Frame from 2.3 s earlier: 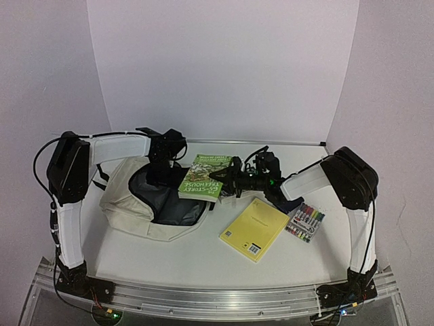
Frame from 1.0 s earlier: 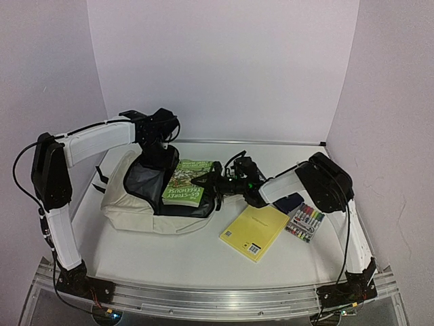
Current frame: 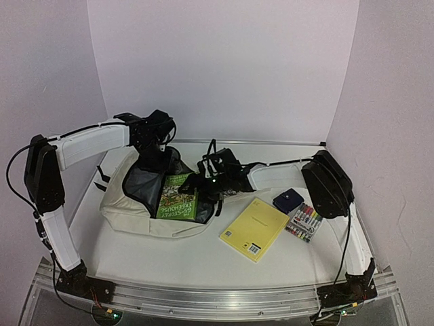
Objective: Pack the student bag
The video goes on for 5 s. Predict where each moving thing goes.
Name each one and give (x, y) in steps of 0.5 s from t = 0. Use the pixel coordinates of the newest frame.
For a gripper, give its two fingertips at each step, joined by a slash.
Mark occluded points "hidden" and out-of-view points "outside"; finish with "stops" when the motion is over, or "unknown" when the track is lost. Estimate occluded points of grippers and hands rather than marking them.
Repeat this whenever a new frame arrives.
green paperback book: (179, 196) (175, 197) (173, 199) (166, 199) stops
purple paperback book: (242, 184) (242, 184) (242, 184) (242, 184) (242, 184) (242, 184) (239, 184) (238, 185) (238, 181) (239, 149) (230, 160)
cream backpack with grey lining: (158, 194) (156, 195) (155, 198) (149, 200) stops
robot's left gripper: (163, 172)/(163, 172) (163, 173)/(163, 173) (158, 178)/(158, 178) (146, 186)/(160, 184) (188, 167)/(207, 167) (209, 188)/(225, 186) (212, 193)/(225, 191) (211, 193)/(224, 191) (209, 192)/(225, 190) (198, 147)/(218, 147) (203, 165)/(219, 167)
robot's right gripper: (181, 191)/(196, 198) (186, 196)/(193, 198) (180, 194)/(199, 197) (203, 168)/(222, 170) (259, 158)/(277, 163) (257, 178)/(272, 182) (255, 178)/(262, 182) (254, 178)/(260, 185) (256, 180)/(257, 181) (259, 139)/(260, 139) (245, 165)/(245, 165)

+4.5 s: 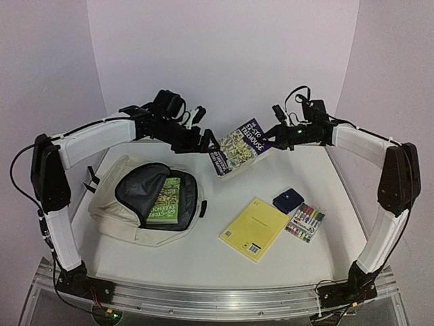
purple paperback book: (239, 148) (231, 159) (222, 170) (218, 174) (208, 150) (206, 136) (205, 133) (207, 153) (208, 172) (203, 180) (198, 188)
robot's left gripper: (199, 151)/(220, 150) (202, 158)/(218, 161) (208, 181)/(212, 182) (212, 176)/(213, 176) (202, 153)/(204, 152) (201, 138)/(203, 136) (200, 136)/(201, 133) (152, 146)/(173, 136) (149, 189)/(166, 192) (157, 186)/(172, 192) (156, 190)/(158, 191)
robot's right gripper: (259, 141)/(260, 142) (246, 161)/(246, 160) (244, 158)/(245, 158) (241, 157)/(242, 155) (235, 143)/(244, 147) (221, 142)/(221, 152) (218, 139)/(218, 141) (216, 155)/(217, 158) (218, 177)/(219, 180) (214, 181)/(215, 184) (208, 189)/(208, 193)

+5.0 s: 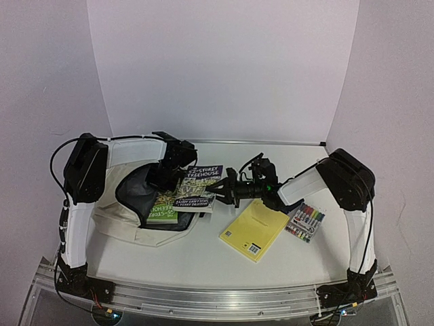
green paperback book: (163, 200) (169, 201) (176, 204) (180, 207) (181, 209) (181, 209) (181, 209) (181, 209) (180, 208) (174, 205) (170, 204)
purple paperback book: (198, 188) (189, 194) (177, 196) (162, 196) (164, 198) (170, 200) hidden (163, 197) hidden hidden hidden
cream backpack with grey lining: (146, 201) (151, 199) (157, 199) (161, 201) (161, 202) (161, 202) (161, 202) (161, 202) (160, 201) (156, 202) (154, 204)
robot's left gripper: (156, 189)/(158, 190) (157, 181)/(158, 181) (162, 175)/(163, 175) (168, 175)/(168, 175) (170, 175)/(170, 175) (170, 176)/(171, 176) (171, 176)/(171, 176) (170, 177)/(171, 177) (170, 176)/(170, 176) (160, 176)/(161, 176) (147, 180)/(163, 176)
robot's right gripper: (207, 190)/(208, 193) (200, 196)/(201, 199) (185, 195)/(185, 199) (165, 197)/(166, 200) (165, 195)/(170, 209) (173, 205)/(174, 207) (158, 189)/(164, 203) (174, 202)/(178, 207) (157, 194)/(160, 198) (166, 194)/(173, 204) (204, 180)/(219, 188)

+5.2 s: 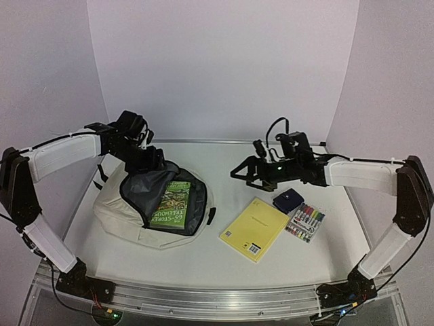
yellow notebook: (254, 229) (254, 229) (254, 229) (253, 228) (250, 227) (237, 220) (219, 211) (216, 209) (216, 208) (216, 204) (215, 199)
robot's left gripper: (149, 171)/(167, 168) (195, 184)/(213, 185) (226, 210)/(242, 211) (228, 217)/(243, 218) (231, 223)/(236, 223) (222, 196)/(226, 196) (182, 205)/(191, 203) (187, 204)/(197, 201) (193, 206)/(203, 203) (202, 191)/(207, 189) (207, 190)/(210, 189)
robot's right gripper: (231, 175)/(246, 184) (266, 199)/(282, 212) (273, 223)/(290, 236) (266, 223)/(278, 233) (264, 222)/(275, 230) (238, 207)/(248, 213) (212, 193)/(222, 200) (227, 191)/(238, 198) (224, 201)/(233, 206) stops

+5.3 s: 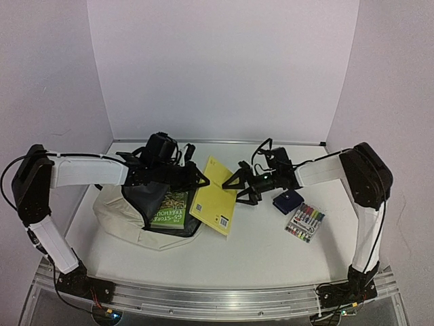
yellow notebook: (215, 196) (215, 175) (214, 162) (207, 176) (200, 189) (195, 201) (185, 202) (173, 202) (171, 203) (174, 205) (174, 205)
robot's left gripper: (206, 183)/(208, 182) (201, 159)/(203, 158) (198, 152)/(198, 150) (167, 164)/(182, 152) (143, 189)/(163, 188) (152, 193)/(169, 197) (160, 194)/(160, 194) (162, 184)/(163, 185) (165, 186)/(165, 186) stops
robot's right gripper: (224, 186)/(233, 199) (232, 153)/(232, 164) (227, 156)/(225, 162) (220, 168)/(220, 170) (213, 198)/(214, 200) (203, 196)/(204, 198) (195, 197)/(196, 199) (178, 197)/(179, 199) (169, 191)/(178, 200) (180, 193)/(195, 203) (184, 199)/(190, 203)

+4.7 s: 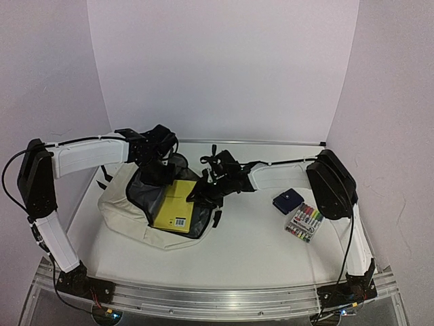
yellow notebook: (175, 206) (172, 204) (172, 204) (172, 204) (174, 209) (183, 210) (191, 207) (191, 207) (191, 207) (191, 207) hidden
cream backpack with grey lining: (157, 202) (156, 204) (156, 204) (158, 203) (165, 203) (181, 199) (193, 198) stops
robot's left gripper: (168, 185)/(168, 185) (167, 190)/(173, 191) (143, 189)/(162, 183) (115, 219)/(131, 203) (118, 226)/(132, 210) (136, 202)/(150, 189) (151, 182)/(167, 173) (150, 169)/(167, 160) (149, 169)/(165, 159) (147, 168)/(162, 158) (136, 202)/(153, 190)
robot's right gripper: (188, 200)/(196, 205) (184, 195)/(194, 202) (203, 174)/(216, 178) (197, 185)/(207, 186) (209, 191)/(209, 191) (230, 205)/(230, 205) (222, 216)/(229, 217) (217, 173)/(230, 171) (215, 185)/(219, 184) (205, 208)/(207, 207) (225, 202)/(236, 193)

